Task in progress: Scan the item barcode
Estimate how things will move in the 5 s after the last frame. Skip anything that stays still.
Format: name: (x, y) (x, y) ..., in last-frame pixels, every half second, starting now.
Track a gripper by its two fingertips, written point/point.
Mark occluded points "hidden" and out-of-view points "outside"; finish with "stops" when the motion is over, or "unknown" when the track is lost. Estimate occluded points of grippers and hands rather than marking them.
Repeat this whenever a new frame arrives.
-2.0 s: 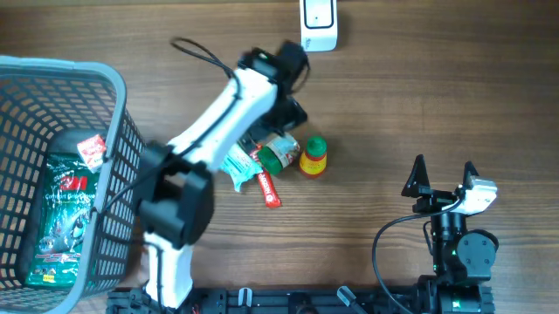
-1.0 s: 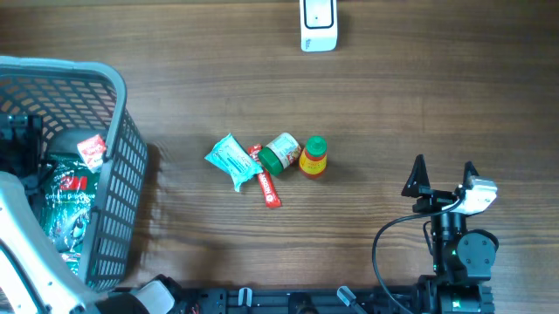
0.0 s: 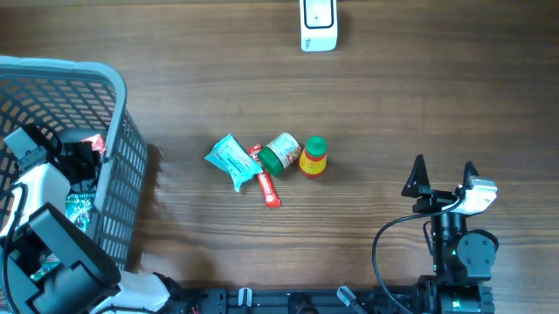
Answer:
small red and white packet: (93, 151) (113, 129) (133, 106) (186, 131) (247, 167) (283, 189) stops
robot's left gripper: (101, 162)/(101, 159) (64, 141)/(63, 140) (88, 114)/(89, 114) (245, 161)/(246, 162) (277, 193)/(278, 193) (260, 191)/(297, 190) (258, 159)/(298, 161) (222, 109)/(266, 107) (106, 79)/(151, 51) (18, 224)/outside (94, 230)/(59, 204)

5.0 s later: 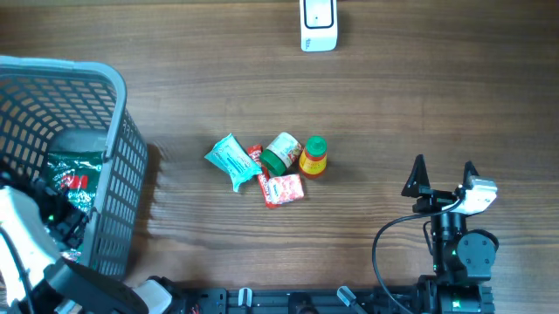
green 3M glove pack: (66, 219) (65, 217) (53, 180) (35, 122) (124, 113) (212, 103) (204, 120) (191, 136) (195, 152) (209, 157) (238, 164)
robot's left gripper: (94, 230)/(59, 204) (106, 225)/(71, 203) (82, 206)/(82, 205) (18, 142)/(17, 140) (121, 87)/(122, 87) (214, 107)/(216, 108) (192, 120)/(193, 120) (187, 149)/(188, 149) (188, 154)/(189, 154) (215, 164)/(216, 164) (206, 162)/(246, 163)

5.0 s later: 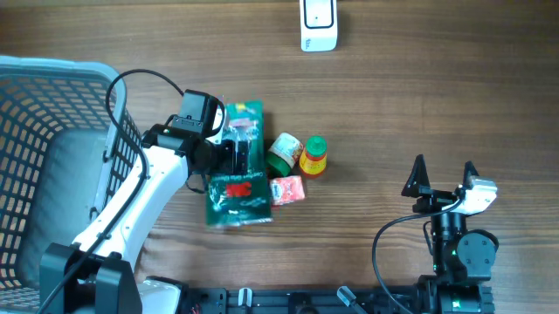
robot's left gripper: (206, 162)/(246, 163) (215, 154)/(256, 156) (211, 77)/(259, 81) outside outside/(35, 19) outside outside outside outside (74, 243)/(129, 220) (109, 242)/(163, 230)
robot's right gripper: (419, 157)/(465, 162) (419, 157)/(465, 162) (419, 157)/(465, 162) (419, 157)/(465, 162) (419, 157)/(465, 162) (409, 157)/(425, 164) (377, 174)/(383, 178) (383, 180)/(407, 185) (387, 133)/(423, 148) (344, 107)/(383, 119) (314, 116)/(359, 120)

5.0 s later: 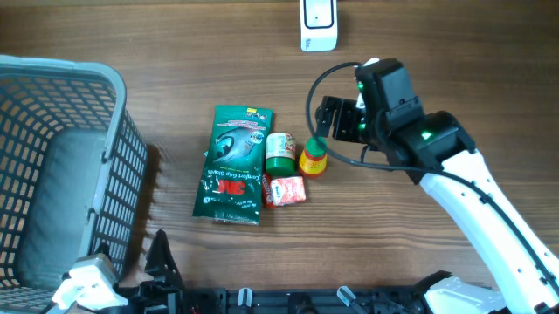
red sauce bottle with yellow label: (314, 158) (314, 158) (314, 158) (315, 159) (304, 175) (262, 170) (249, 148) (250, 148) (249, 133) (261, 100) (285, 57)
robot's left gripper: (108, 242)/(161, 230) (148, 232)/(204, 248) stops
robot's right gripper: (317, 114)/(361, 120) (304, 126)/(348, 125) (298, 148)/(334, 145) (308, 151)/(326, 149) (304, 169)/(315, 158) (275, 170)/(273, 151) (266, 152)/(258, 127) (270, 157)/(261, 131) (265, 141)/(262, 118) (281, 77)/(288, 85) (281, 36)/(280, 54)

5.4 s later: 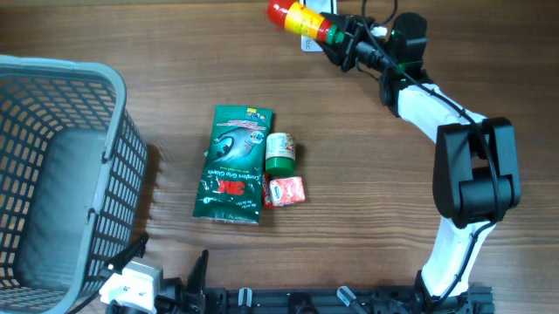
red sauce bottle with yellow label: (305, 21) (305, 0) (305, 2) (299, 5) (357, 46) (515, 90) (557, 143) (553, 144) (551, 145) (550, 146) hidden
robot's right gripper: (322, 16)/(316, 35) outside/(310, 8) outside/(314, 11) outside/(314, 2) (350, 35)/(362, 50) (531, 71)/(544, 88) outside outside outside outside (358, 96)/(398, 117)

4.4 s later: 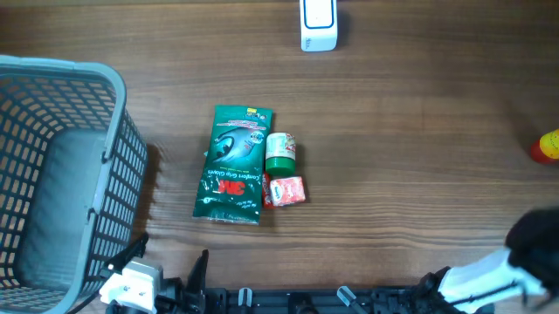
small red and white packet: (286, 190) (286, 190) (286, 190) (286, 190) (286, 190) (287, 191) (291, 190) (286, 174) (286, 174) (286, 174) (293, 163)
robot's right gripper: outside (391, 82)/(430, 111) (311, 150)/(341, 147) (289, 176)/(312, 166) (281, 186)/(303, 174) (287, 190)/(293, 188) (299, 179)/(301, 180) (292, 175)/(293, 177) (292, 175)/(293, 178) (292, 175)/(293, 178) (301, 164)/(303, 166)

